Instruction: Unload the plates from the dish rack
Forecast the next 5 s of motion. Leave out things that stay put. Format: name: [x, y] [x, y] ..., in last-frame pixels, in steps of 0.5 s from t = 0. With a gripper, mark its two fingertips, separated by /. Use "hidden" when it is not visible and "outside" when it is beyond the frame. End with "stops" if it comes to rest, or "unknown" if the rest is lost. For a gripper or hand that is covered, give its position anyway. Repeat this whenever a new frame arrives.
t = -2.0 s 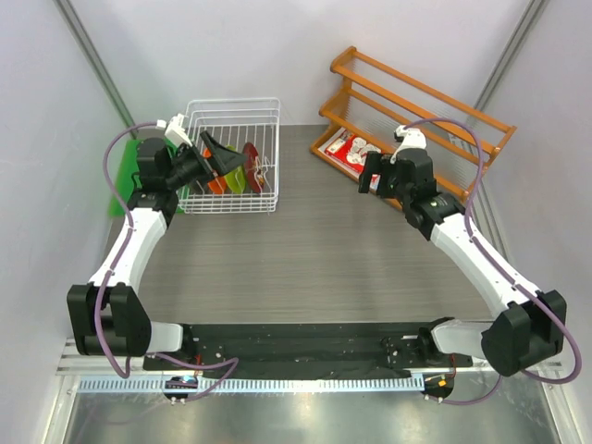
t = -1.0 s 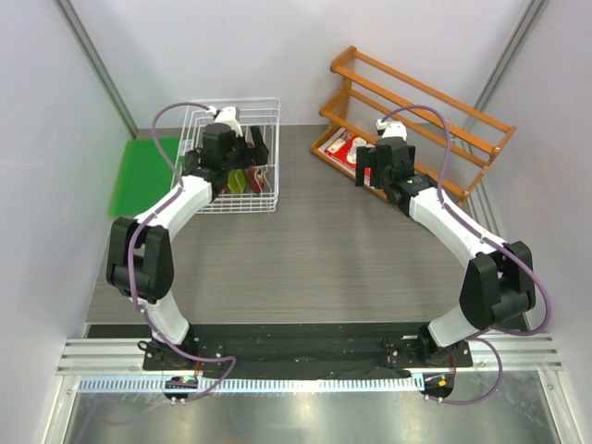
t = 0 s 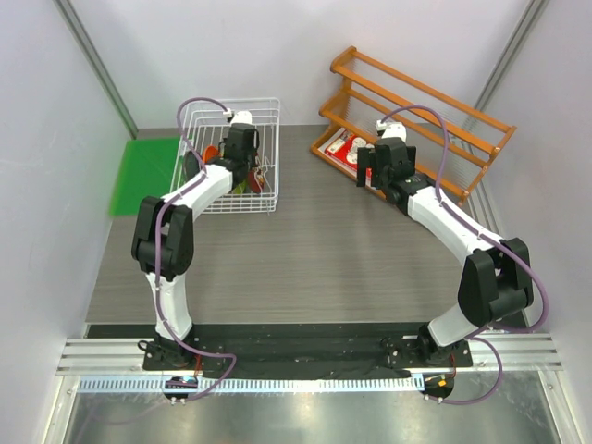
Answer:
red floral plate: [253, 167] [255, 167] [252, 157] [284, 174] [310, 184] [318, 184] [318, 190] [327, 195] [334, 199] [352, 218] [349, 230]
robot's left gripper: [243, 158]/[244, 158] [247, 157]/[249, 158] [240, 144]/[242, 144] [272, 161]/[273, 161] [297, 174]/[298, 174] [305, 174]/[306, 174] [304, 182]/[305, 182] [314, 185]/[315, 185] [317, 189]/[318, 188] [281, 180]/[306, 179] [238, 182]/[269, 177]
robot's right gripper: [366, 174]/[398, 173] [367, 174]/[399, 174] [365, 171]/[398, 172] [358, 167]/[385, 172] [345, 189]/[362, 198] [344, 193]/[358, 203] [352, 186]/[368, 195] [343, 194]/[356, 203] [347, 198]/[348, 198] [369, 218]/[370, 218] [361, 230]/[362, 231]

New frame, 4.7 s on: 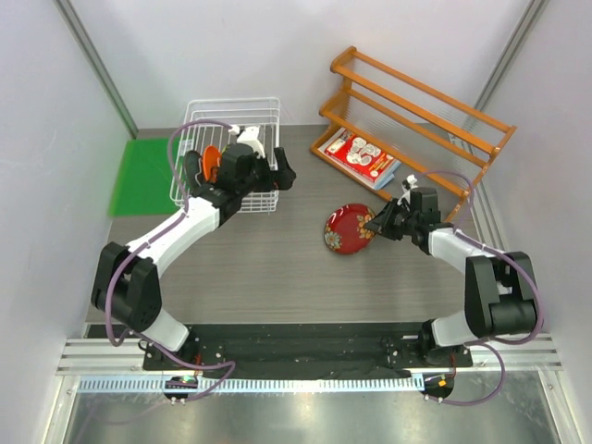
lime green plate: [233, 169] [233, 169] [233, 169] [233, 169] [233, 169] [233, 169] [234, 169] [235, 169] hidden [262, 176] [304, 198]
robot's left gripper: [265, 176]/[294, 174] [224, 179]/[256, 172] [212, 181]/[245, 174] [208, 176]/[237, 169] [214, 164]/[241, 157] [210, 155]/[235, 147] [219, 168]/[240, 163] [227, 165]/[227, 164] [230, 160]/[231, 160] [246, 159]/[247, 159] [294, 193]/[295, 193]
robot's right gripper: [367, 226]/[368, 227] [358, 229]/[359, 230] [363, 234]/[375, 239] [379, 227]/[394, 232] [379, 231]/[395, 235] [378, 233]/[394, 237] [379, 227]/[395, 232] [387, 220]/[404, 224] [387, 219]/[406, 224] [363, 205]/[381, 210] [333, 199]/[344, 204]

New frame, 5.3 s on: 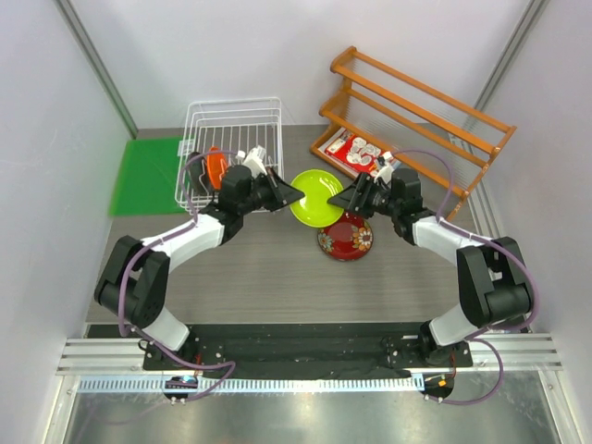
lime green plate: [316, 198] [333, 210] [347, 231] [350, 236] stops
orange plate: [216, 170] [216, 170] [216, 170] hidden [218, 170] [220, 171] [221, 165] [223, 146] [283, 197] [312, 200] [322, 216]
robot's left gripper: [302, 194]/[303, 194] [283, 203]/[305, 196] [231, 189]/[263, 185] [212, 180]/[244, 174] [202, 174]/[231, 167] [211, 167]/[221, 164] [210, 164]/[212, 164] [206, 140]/[208, 139] [273, 195]/[275, 194] [303, 196]/[305, 196] [294, 213]/[314, 207]
robot's right gripper: [329, 201]/[338, 206] [348, 211]/[349, 212] [363, 232]/[364, 233] [361, 231]/[383, 237] [379, 219]/[404, 225] [378, 224]/[403, 230] [378, 224]/[402, 230] [376, 220]/[400, 226] [343, 198]/[361, 203] [329, 205]/[344, 210] [344, 212]/[345, 212]

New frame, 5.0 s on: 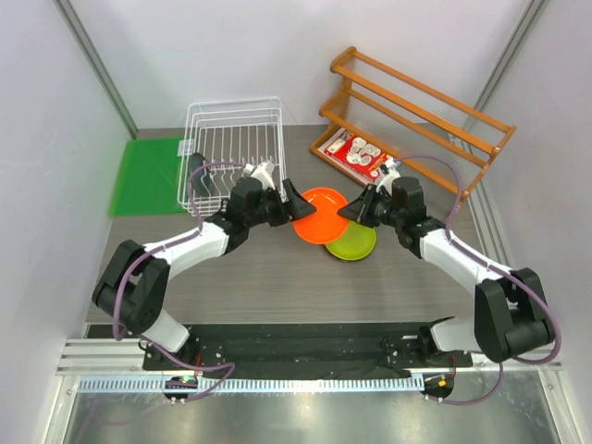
orange plate: [321, 216] [350, 230] [349, 234] stops
dark teal plate: [200, 175] [200, 175] [200, 175] hidden hidden hidden [200, 175] [201, 175] [203, 175] [200, 169] [196, 160]
robot's left gripper: [296, 213]/[314, 208] [237, 182]/[270, 178] [213, 182]/[246, 178] [182, 172]/[214, 162] [182, 174]/[211, 166] [184, 169]/[211, 160] [185, 170]/[207, 162] [189, 169]/[200, 165] [195, 170]/[198, 169] [189, 165]/[193, 165] [183, 151]/[186, 150]
robot's right gripper: [342, 211]/[342, 211] [370, 227]/[371, 228] [359, 229]/[378, 235] [375, 213]/[401, 219] [375, 219]/[401, 225] stops

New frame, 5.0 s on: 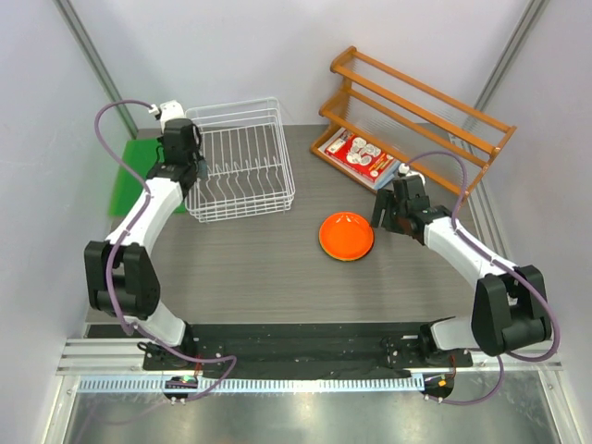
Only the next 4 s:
dark teal plate: [196, 159] [272, 182] [306, 195] [319, 202] [325, 205] [340, 218] [349, 228] [348, 235] [346, 235]
robot's left gripper: [183, 150]/[186, 149] [253, 171]/[256, 170] [292, 187]/[294, 186] [307, 196]/[310, 196] [306, 194]/[315, 192] [292, 197]/[312, 194] [236, 207]/[268, 204] [206, 216]/[239, 209] [208, 216]/[241, 210]
robot's right gripper: [373, 221]/[397, 226] [349, 204]/[369, 209] [331, 195]/[347, 200] [330, 202]/[334, 204] [341, 199]/[342, 199] [363, 215]/[365, 215] [365, 227]/[367, 227] [356, 227]/[374, 234] [386, 210]/[416, 220]

